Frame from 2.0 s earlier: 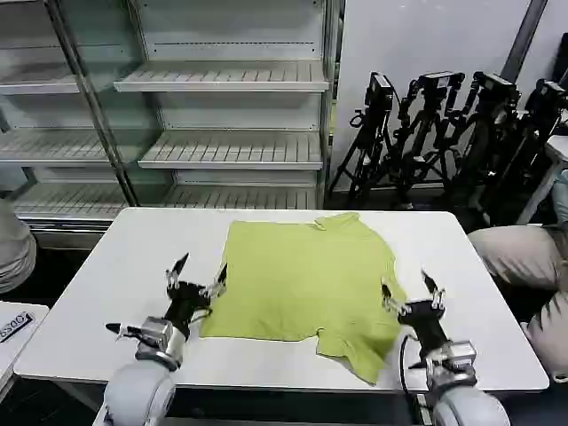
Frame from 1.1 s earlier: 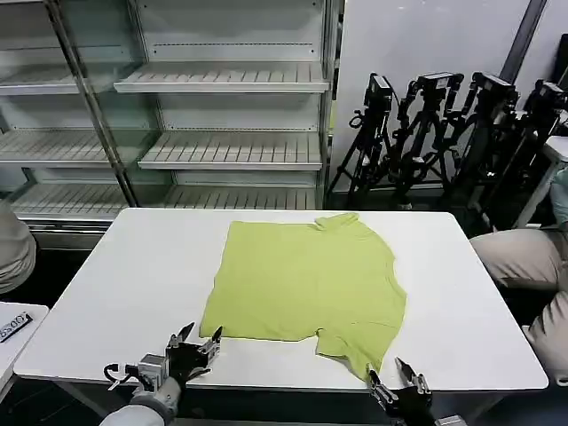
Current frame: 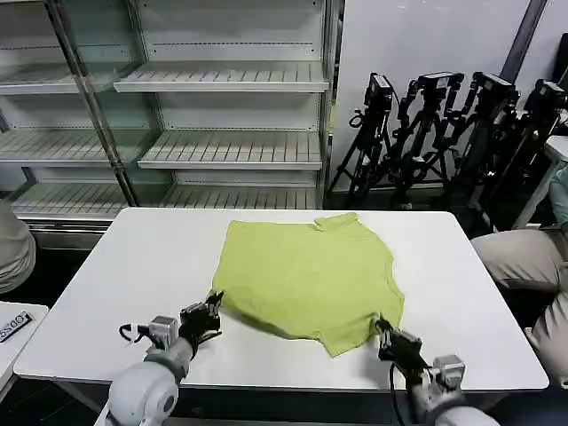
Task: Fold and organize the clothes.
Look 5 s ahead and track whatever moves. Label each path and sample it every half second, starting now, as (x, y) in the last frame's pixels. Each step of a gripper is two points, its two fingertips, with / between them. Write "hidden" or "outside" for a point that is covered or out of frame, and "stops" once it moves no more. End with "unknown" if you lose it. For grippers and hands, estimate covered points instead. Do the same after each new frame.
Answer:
lime green t-shirt: (309, 278) (309, 264) (308, 261) (308, 261) (308, 261) (306, 271) (301, 291) (300, 299) stops
robot's left gripper: (222, 287)/(222, 287) (230, 262)/(230, 262) (216, 254)/(243, 256) (210, 258)/(238, 262) (220, 274)/(220, 274) (223, 283)/(223, 283) (189, 310)/(219, 318) (187, 275)/(217, 286) (211, 238)/(237, 247) (205, 238)/(229, 244) (217, 244)/(218, 244)
robot's right gripper: (372, 298)/(372, 298) (375, 274)/(375, 274) (358, 264)/(385, 261) (374, 277)/(403, 273) (385, 296)/(385, 296) (387, 307)/(387, 307) (378, 341)/(411, 334) (374, 288)/(406, 283) (358, 242)/(386, 240) (344, 233)/(369, 233) (351, 236)/(351, 236)

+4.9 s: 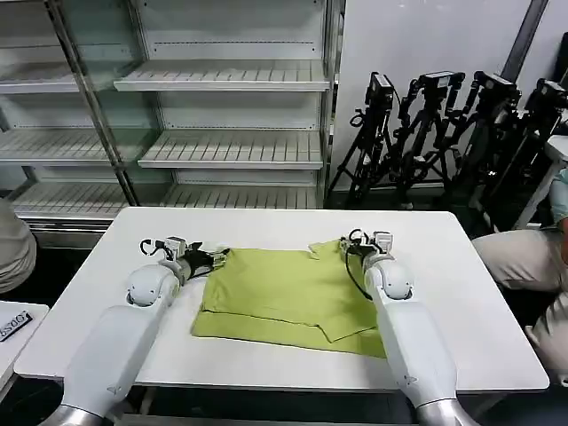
lime green t-shirt: (300, 299) (300, 299) (299, 300) (297, 302) (296, 309) (296, 313) (296, 314) (296, 314) (297, 314) (277, 313) (252, 312)
robot's left gripper: (217, 243)/(217, 244) (221, 249)/(221, 249) (224, 248)/(224, 248) (216, 247)/(217, 247) (216, 262)/(217, 262) (217, 277)/(217, 277) (193, 274)/(221, 281) (198, 282)/(220, 284) (217, 294)/(217, 294) (208, 294)/(209, 294) (128, 270)/(129, 270)
robot's right gripper: (347, 234)/(358, 234) (345, 240)/(345, 240) (346, 241)/(346, 241) (357, 240)/(357, 240) (364, 260)/(364, 260) (365, 275)/(365, 275) (353, 283)/(384, 279) (361, 292)/(393, 288) stops

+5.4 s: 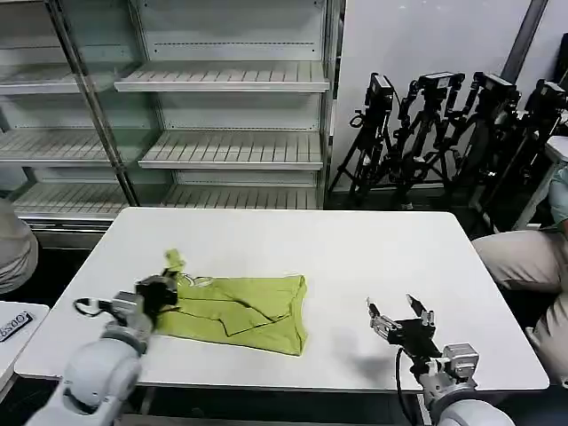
lime green t-shirt: (232, 311) (240, 312) (249, 313) (252, 313) (252, 313) (252, 313) (251, 312) (146, 288) (194, 298) (249, 299) (287, 303)
robot's left gripper: (172, 261)/(173, 261) (243, 273)/(244, 273) (257, 272)/(288, 281) (257, 254)/(289, 257) (196, 276)/(227, 276) (213, 294)/(214, 294) (221, 289)/(221, 289) (125, 254)/(125, 255) (196, 268)/(197, 268) (282, 270)/(293, 272) (295, 248)/(328, 250)
robot's right gripper: (368, 296)/(402, 292) (375, 294)/(409, 291) (374, 294)/(409, 290) (373, 293)/(407, 289) (372, 294)/(406, 290) (372, 294)/(406, 290) (369, 293)/(403, 289) (368, 289)/(401, 285) (371, 292)/(406, 288) (383, 273)/(418, 267) (387, 254)/(421, 248)

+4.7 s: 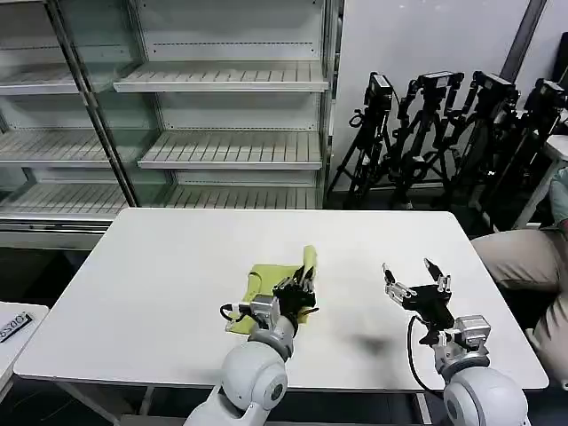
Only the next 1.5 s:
lime green t-shirt: (273, 297) (296, 306) stops
robot's left gripper: (290, 264)/(322, 267) (279, 238)/(311, 239) (198, 225)/(228, 233) unknown
robot's right gripper: (384, 263)/(419, 258) (387, 250)/(421, 245) (392, 249)/(426, 244) unknown

